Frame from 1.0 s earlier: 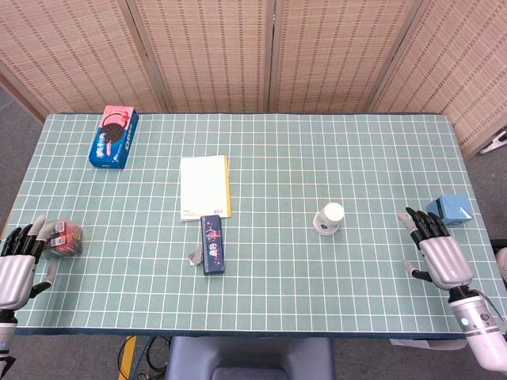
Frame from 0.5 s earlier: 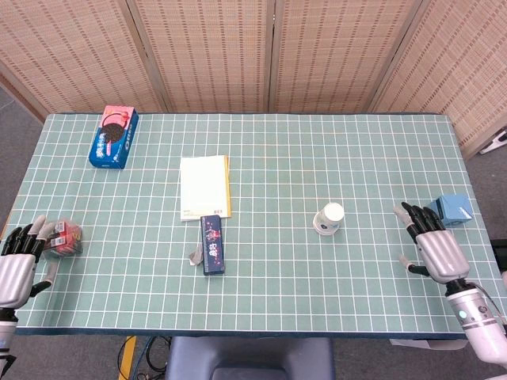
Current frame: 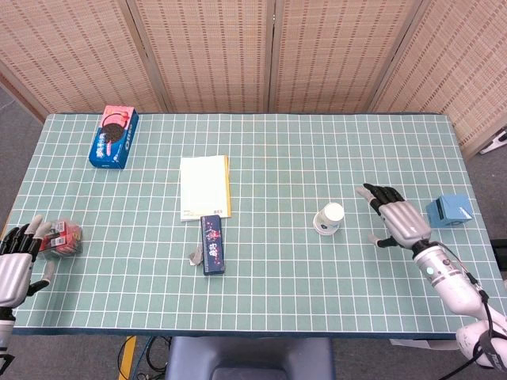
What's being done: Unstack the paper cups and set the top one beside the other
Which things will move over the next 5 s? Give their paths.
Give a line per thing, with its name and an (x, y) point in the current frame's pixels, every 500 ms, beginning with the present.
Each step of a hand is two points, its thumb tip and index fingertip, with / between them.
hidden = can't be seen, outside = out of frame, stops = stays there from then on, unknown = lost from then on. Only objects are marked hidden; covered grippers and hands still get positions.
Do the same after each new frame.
white paper cup: (330, 217) (330, 217) (330, 217) (330, 218) (329, 218) (328, 214) (339, 210) (363, 209) (368, 213) (360, 218) (360, 218)
right robot hand: (369, 237)/(356, 189) (345, 229)/(333, 185) (345, 231)/(331, 192) (340, 229)/(330, 195) (338, 226)/(330, 199) (339, 221)/(330, 196) (351, 218)/(342, 192) (374, 217)/(368, 191) (378, 220)/(372, 195) (369, 222)/(364, 199) (370, 225)/(362, 194)

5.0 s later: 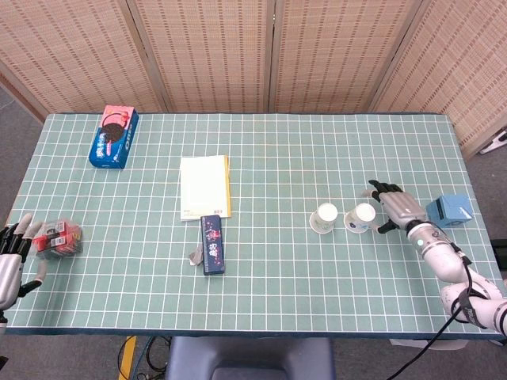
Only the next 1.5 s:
left robot hand: (43, 262)/(42, 222) (44, 262)/(42, 222) (50, 262)/(49, 223) (55, 261)/(53, 222)
right robot hand: (370, 225)/(362, 194) (372, 225)/(362, 177) (395, 239)/(390, 187) (410, 254)/(409, 205)

